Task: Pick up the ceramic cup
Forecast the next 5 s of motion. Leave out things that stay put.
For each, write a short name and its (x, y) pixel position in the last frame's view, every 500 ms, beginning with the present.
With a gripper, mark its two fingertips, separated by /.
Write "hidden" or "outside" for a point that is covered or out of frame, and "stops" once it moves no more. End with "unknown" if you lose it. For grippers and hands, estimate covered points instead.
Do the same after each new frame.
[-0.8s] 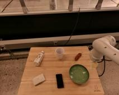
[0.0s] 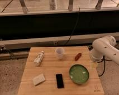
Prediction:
robot's right gripper: (92, 69)/(88, 56) (92, 69)/(88, 56) (90, 67)/(86, 54) (87, 64)/(83, 51) (84, 61)/(78, 49) (81, 60)/(75, 49) (79, 58)/(72, 48) (77, 57)/(69, 47) (74, 57)/(66, 48) (73, 57)/(64, 49) (71, 58)/(62, 50)

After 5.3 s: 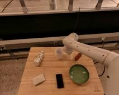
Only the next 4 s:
robot's right gripper: (71, 58)/(62, 51) (70, 59)/(61, 52) (69, 59)/(60, 52) (69, 59)/(60, 53) (69, 59)/(60, 53) (68, 59)/(60, 54) (66, 57)/(63, 55) (65, 55)/(64, 54) (65, 54)/(64, 53)

